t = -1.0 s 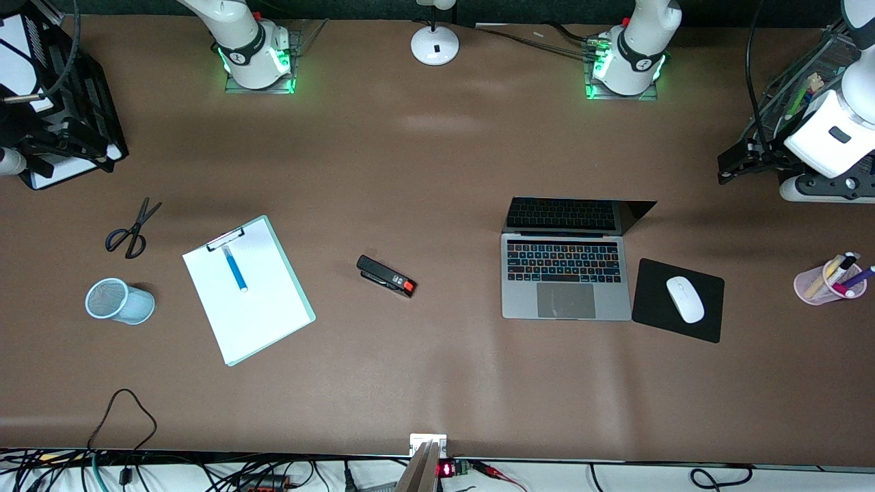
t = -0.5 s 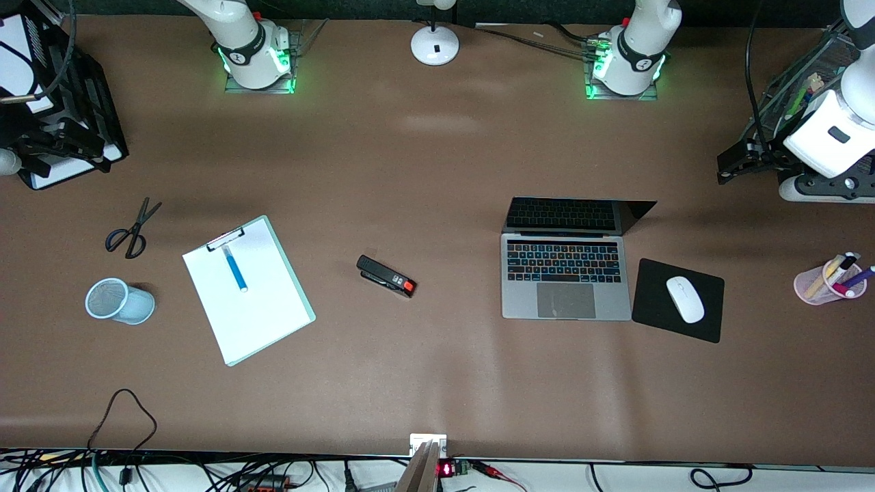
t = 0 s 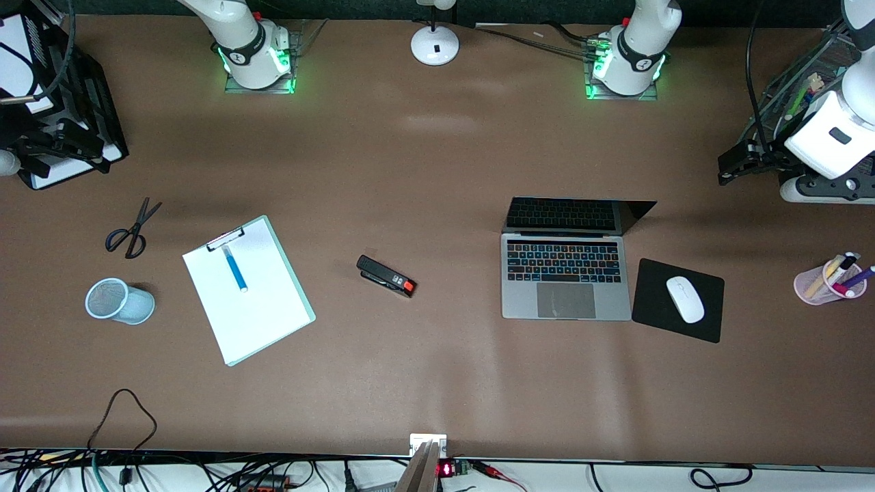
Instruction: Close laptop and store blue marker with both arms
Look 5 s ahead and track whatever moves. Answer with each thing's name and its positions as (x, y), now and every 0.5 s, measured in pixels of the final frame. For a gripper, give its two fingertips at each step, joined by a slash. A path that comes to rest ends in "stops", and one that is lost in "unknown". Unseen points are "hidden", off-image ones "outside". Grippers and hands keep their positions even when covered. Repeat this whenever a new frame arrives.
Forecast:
blue marker: (235, 268) (235, 268) (235, 268) (235, 268) (235, 268) (235, 268) (235, 268) (235, 268) (225, 270) (212, 273) (199, 275)
robot's left gripper: (721, 181)/(778, 182) (722, 200)/(779, 201) (708, 211)/(762, 213) (708, 218)/(740, 219) (709, 205)/(709, 205) (653, 176)/(654, 176) (612, 160)/(612, 160) (601, 154)/(602, 154) (591, 161)/(591, 161) (581, 183)/(581, 183) (579, 221)/(580, 221)
robot's right gripper: (50, 173)/(105, 169) (73, 193)/(125, 188) (119, 236)/(166, 230) (169, 260)/(212, 247) (192, 277)/(226, 261) (208, 281)/(230, 268) (221, 289)/(238, 279) (230, 287)/(243, 280) (235, 288)/(246, 282) (237, 289)/(243, 286) (214, 300)/(220, 297)

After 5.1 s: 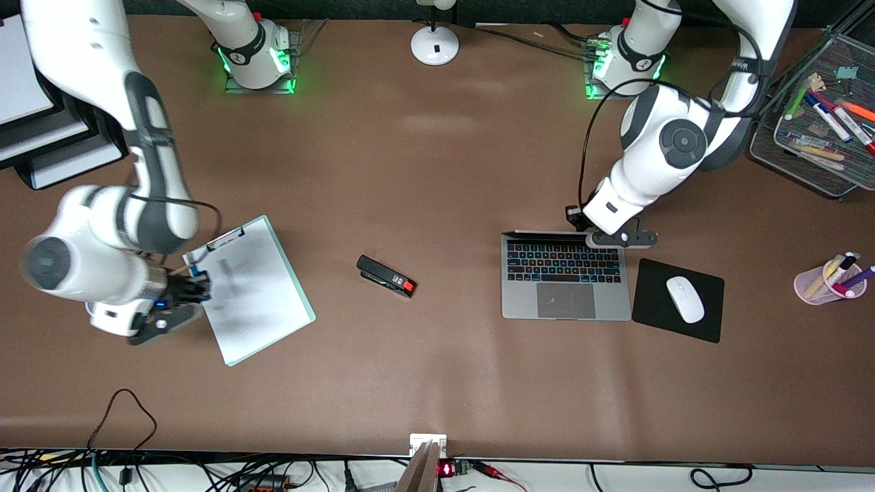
blue marker: (195, 276) (142, 276) (89, 275) (53, 279) (83, 294) (100, 299) (109, 299) (117, 299) stops
robot's left gripper: (578, 228)/(578, 228) (581, 255)/(581, 255) (575, 274)/(575, 274) (572, 297)/(572, 297) (567, 309)/(568, 309) (578, 309)/(578, 309) (627, 269)/(628, 269) (655, 216)/(682, 217) (694, 165)/(750, 172) (699, 164)/(757, 171) (705, 161)/(764, 167)
robot's right gripper: (200, 300)/(207, 296) (128, 293)/(137, 288) (61, 281)/(69, 274) (55, 284)/(61, 276) (88, 300)/(93, 293) (100, 305)/(105, 298) (99, 306)/(115, 278) (75, 301)/(101, 266) (67, 258)/(112, 232) (85, 202)/(137, 192) (73, 178)/(127, 174)

